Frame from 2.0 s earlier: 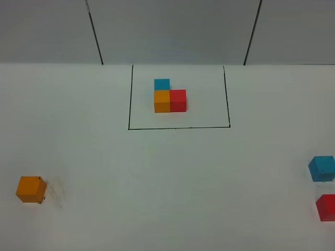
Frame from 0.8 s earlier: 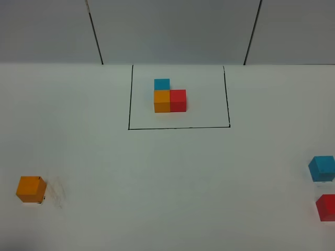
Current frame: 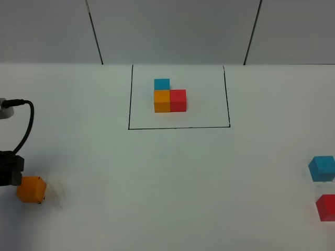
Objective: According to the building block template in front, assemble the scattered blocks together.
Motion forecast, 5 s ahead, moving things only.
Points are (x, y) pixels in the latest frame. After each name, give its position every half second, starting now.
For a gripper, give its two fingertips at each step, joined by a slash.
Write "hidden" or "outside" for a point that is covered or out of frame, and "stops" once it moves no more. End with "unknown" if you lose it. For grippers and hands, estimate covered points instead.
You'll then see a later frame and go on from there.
orange block: (31, 189) (31, 189) (31, 189) (31, 189) (39, 184) (110, 159) (149, 164) (160, 173) (167, 180) (169, 183) (169, 185)
left gripper: (0, 191)/(17, 184) (0, 190)/(29, 182) (1, 192)/(39, 186) (7, 193)/(43, 189) (24, 189)/(48, 186) (100, 167)/(114, 158) (145, 173)/(154, 163) (157, 182)/(163, 169) (165, 189)/(170, 175) (167, 193)/(172, 178) (166, 197)/(172, 177)

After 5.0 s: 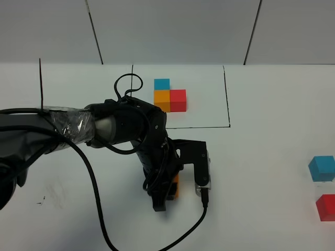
left gripper: (166, 197)/(172, 177) (164, 171)/(181, 160) (32, 139)/(53, 107) outside outside outside outside outside outside outside outside

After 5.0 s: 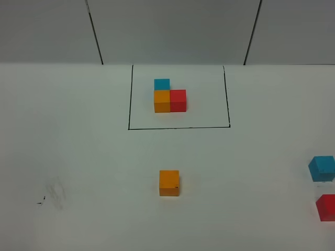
red block: (330, 208) (330, 208) (330, 208) (330, 208) (330, 208) (330, 208) (330, 208) (332, 209) (307, 200) (261, 184) (222, 175)
right gripper: outside outside (333, 189)/(334, 199) (324, 195)/(334, 203) (315, 198)/(334, 207) (318, 211)/(334, 217) (315, 210)/(334, 216) (321, 212)/(334, 214) (302, 205)/(311, 197) (258, 193)/(264, 178) (221, 184)/(224, 168)

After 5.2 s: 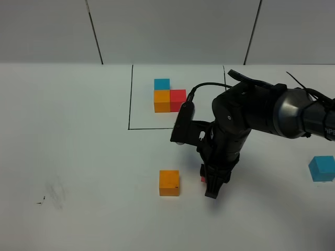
red block: (211, 172) (200, 175) (193, 177) (189, 180) stops
right gripper: (210, 181)/(213, 165) (199, 184)/(201, 168) (193, 186)/(194, 170) (190, 189)/(190, 173) (189, 191)/(190, 175) (189, 193)/(190, 175) (193, 193)/(190, 171) (226, 180)/(223, 168) (299, 153)/(334, 158) (307, 156)/(334, 159) (305, 166)/(334, 168)

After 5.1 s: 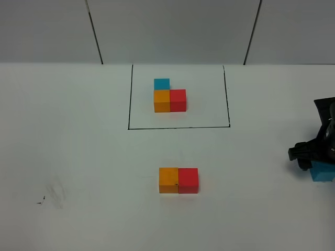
blue block: (323, 168) (323, 168) (324, 166) (315, 151) (244, 137) (182, 132) (172, 141) (171, 148) (168, 151) (169, 156) (170, 162)
right gripper: (304, 168)/(334, 169) (310, 169)/(334, 170) (311, 171)/(334, 170) (304, 154)/(326, 154) (231, 139)/(257, 139) (169, 135)/(196, 133) (159, 144)/(185, 143) (158, 151)/(184, 149) (155, 155)/(182, 154) (155, 160)/(182, 159) (157, 165)/(183, 164)

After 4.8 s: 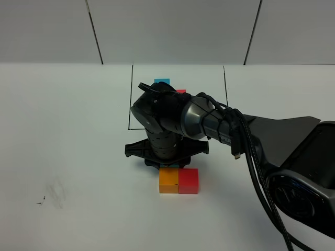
right gripper: (157, 165)/(183, 164) (157, 166)/(183, 164) (157, 166)/(183, 164) (156, 166)/(184, 164) (150, 166)/(188, 163) (147, 150)/(201, 144) (183, 66)/(235, 57) outside outside outside outside

